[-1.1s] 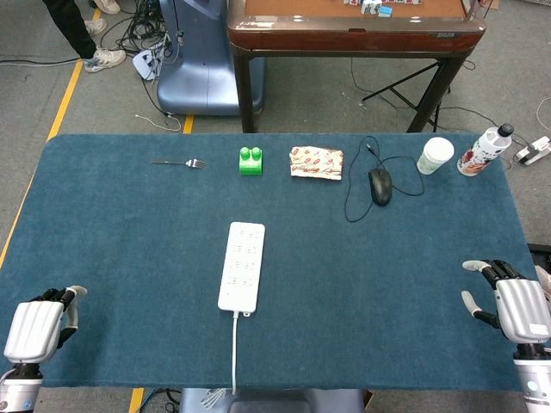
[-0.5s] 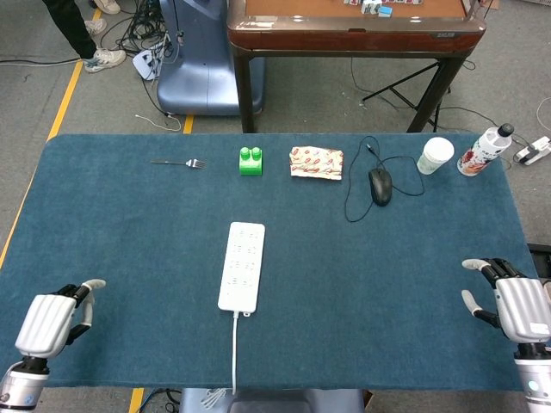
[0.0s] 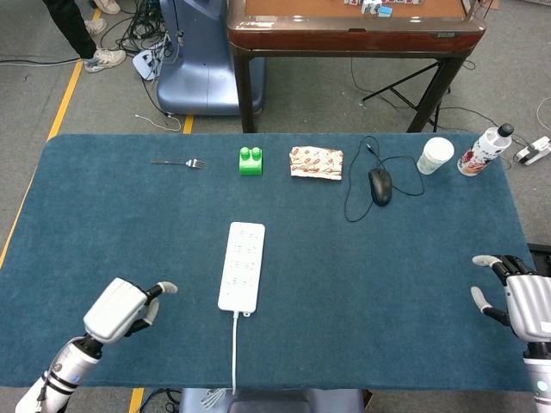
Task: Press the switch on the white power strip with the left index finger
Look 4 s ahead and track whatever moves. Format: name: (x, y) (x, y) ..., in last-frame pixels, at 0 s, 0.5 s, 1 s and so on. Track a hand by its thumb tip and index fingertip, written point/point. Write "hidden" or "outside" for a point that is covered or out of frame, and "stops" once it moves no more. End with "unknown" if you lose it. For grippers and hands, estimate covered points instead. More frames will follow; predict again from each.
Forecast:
left robot hand: (155, 300)/(176, 290) (203, 307)/(222, 298) (221, 308)/(241, 298) (224, 304)/(242, 294) (221, 305)/(238, 294) (222, 305)/(238, 295) (222, 305)/(238, 295) (221, 304)/(238, 293) (164, 292)/(184, 272)

